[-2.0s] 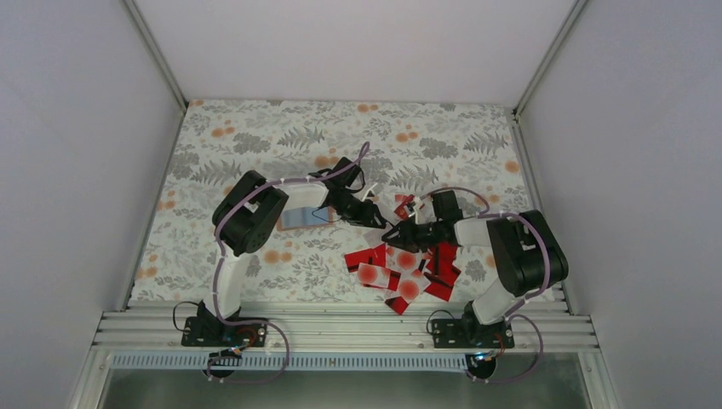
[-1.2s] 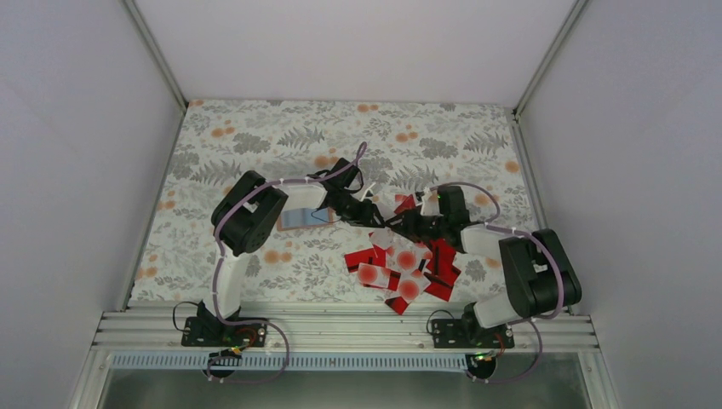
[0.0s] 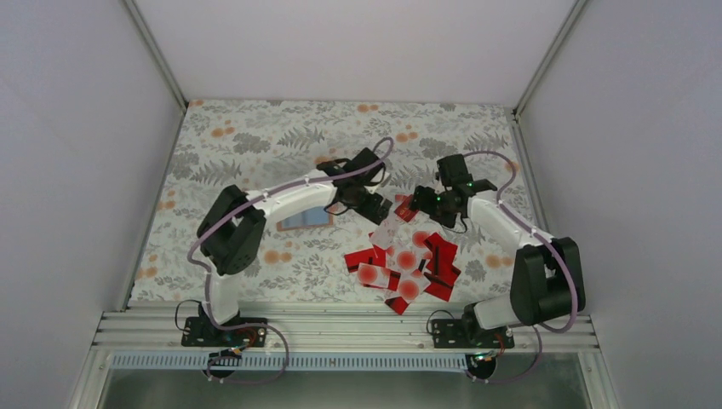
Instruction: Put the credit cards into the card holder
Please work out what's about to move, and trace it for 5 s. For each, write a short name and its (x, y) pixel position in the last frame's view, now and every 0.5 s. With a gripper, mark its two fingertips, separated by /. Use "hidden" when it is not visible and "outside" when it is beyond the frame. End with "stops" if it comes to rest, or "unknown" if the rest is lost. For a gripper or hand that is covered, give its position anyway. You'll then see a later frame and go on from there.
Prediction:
robot's left gripper: (360, 200)/(387, 216) (378, 217)/(402, 234) (379, 220)/(401, 236) (380, 224)/(401, 238) (380, 225)/(395, 236) (369, 220)/(391, 233) (371, 222)/(386, 231) (370, 220)/(383, 228) (358, 220)/(374, 229) (346, 251)/(358, 259) (364, 242)/(374, 250)
robot's right gripper: (409, 205)/(435, 217) (422, 207)/(449, 220) (425, 212)/(452, 224) (426, 213)/(452, 226) (425, 215)/(450, 227) (423, 214)/(447, 226) (422, 214)/(446, 227) (418, 211)/(440, 224) (403, 226)/(423, 237) (386, 264)/(407, 274) (399, 299)/(421, 311)

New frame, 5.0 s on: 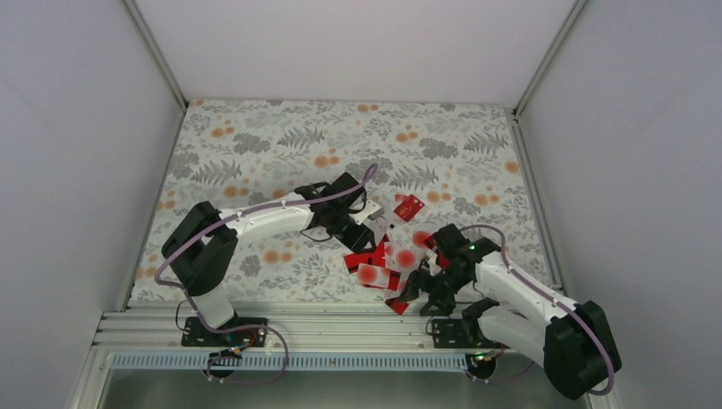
red credit card with gold print: (400, 301) (400, 301) (398, 297) (396, 294) (394, 291) (394, 290) (393, 288) (392, 284) (386, 272) (379, 257) (371, 244)
white card with red circle: (373, 276) (373, 276) (373, 275) (372, 275) (372, 275) (375, 276) (380, 278) (381, 276) (378, 268) (374, 257) (367, 245)
red card with black stripe: (384, 279) (384, 279) (383, 278) (383, 277) (382, 277) (386, 277) (391, 277) (392, 274) (389, 261) (382, 249) (375, 241)
robot's left gripper: (365, 242)/(375, 250) (365, 249)/(374, 256) (367, 251)/(376, 257) (368, 251)/(377, 258) (369, 251)/(377, 258) (365, 269)/(373, 274) (373, 275)/(378, 280) (375, 274)/(380, 279) (372, 265)/(378, 268) (366, 230)/(375, 238) (347, 224)/(359, 239)
robot's right gripper: (399, 301)/(421, 314) (396, 297)/(414, 312) (395, 296)/(409, 310) (391, 290)/(401, 302) (392, 289)/(398, 298) (393, 289)/(398, 296) (394, 287)/(398, 293) (396, 285)/(399, 288) (392, 270)/(393, 271) (386, 256)/(387, 257) (378, 240)/(379, 241)

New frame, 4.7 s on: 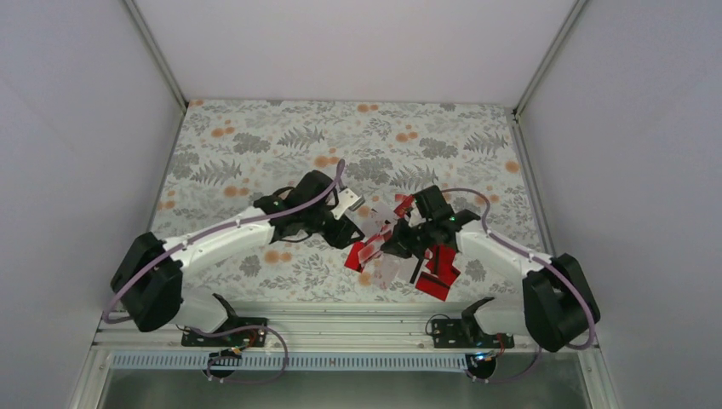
red credit card with gold print: (375, 249) (367, 240) (371, 231) (373, 227) (377, 227) (379, 226) (382, 225) (380, 214) (357, 203) (321, 204) (289, 206)
white card with red circle: (371, 250) (363, 241) hidden hidden hidden hidden hidden hidden (350, 209) stops
robot's left gripper: (351, 225)/(363, 237) (352, 224)/(363, 238) (358, 225)/(367, 237) (360, 224)/(366, 232) (363, 226)/(367, 232) (362, 227)/(363, 228) (372, 226)/(373, 226) (368, 214)/(369, 215) (345, 186)/(345, 186) (295, 178)/(295, 178) (275, 210)/(276, 210)
robot's right gripper: (382, 248)/(383, 249) (375, 236)/(376, 237) (369, 223)/(370, 224) (367, 222)/(368, 223) (366, 220)/(367, 221) (366, 222)/(367, 223) (360, 212)/(380, 229) (381, 199)/(406, 217) (373, 168)/(393, 186) (361, 150)/(376, 162) (340, 174)/(355, 183)

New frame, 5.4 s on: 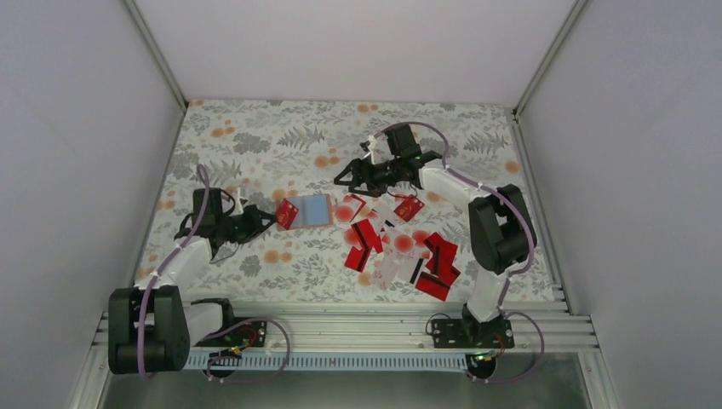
red credit card with gold print: (287, 214) (290, 212) (292, 215) (296, 216) (298, 214) (299, 211) (300, 210) (301, 209) (306, 210) stops
robot's left gripper: (275, 218)/(275, 218) (278, 217)/(278, 217) (281, 219)/(281, 218) (284, 220)/(285, 220) (285, 219)/(285, 219) (289, 218)/(289, 218) (292, 217)/(293, 217) (293, 217)/(293, 217) (298, 219)/(299, 218) (302, 221)/(303, 220) (306, 218)/(317, 206)
robot's right gripper: (335, 182)/(349, 190) (334, 186)/(348, 194) (335, 188)/(348, 195) (335, 190)/(349, 197) (335, 191)/(349, 199) (336, 194)/(350, 201) (336, 195)/(350, 202) (339, 203)/(353, 210) (342, 211)/(355, 218) stops

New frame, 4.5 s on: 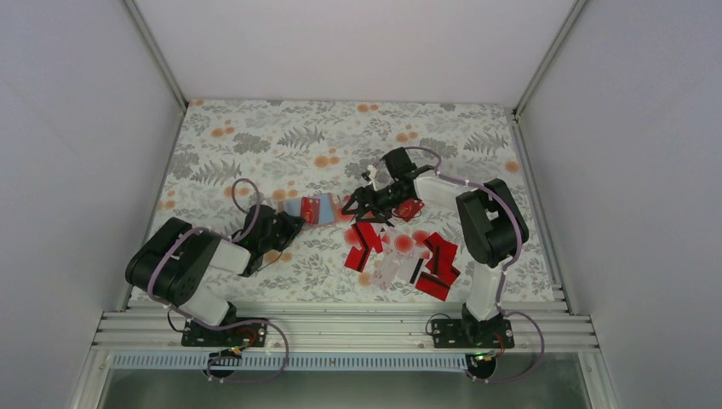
robot's left gripper: (303, 221)/(303, 220) (305, 218)/(317, 205) (292, 226)/(315, 212) (290, 212)/(306, 209) (298, 212)/(306, 211) (300, 215)/(305, 214) (304, 217)/(309, 215) (306, 217)/(310, 215) (304, 216)/(316, 213) stops
robot's right gripper: (342, 213)/(356, 220) (343, 213)/(356, 221) (342, 213)/(356, 220) (340, 205)/(354, 210) (339, 204)/(352, 208) (335, 213)/(344, 216) (334, 219)/(340, 221) stops

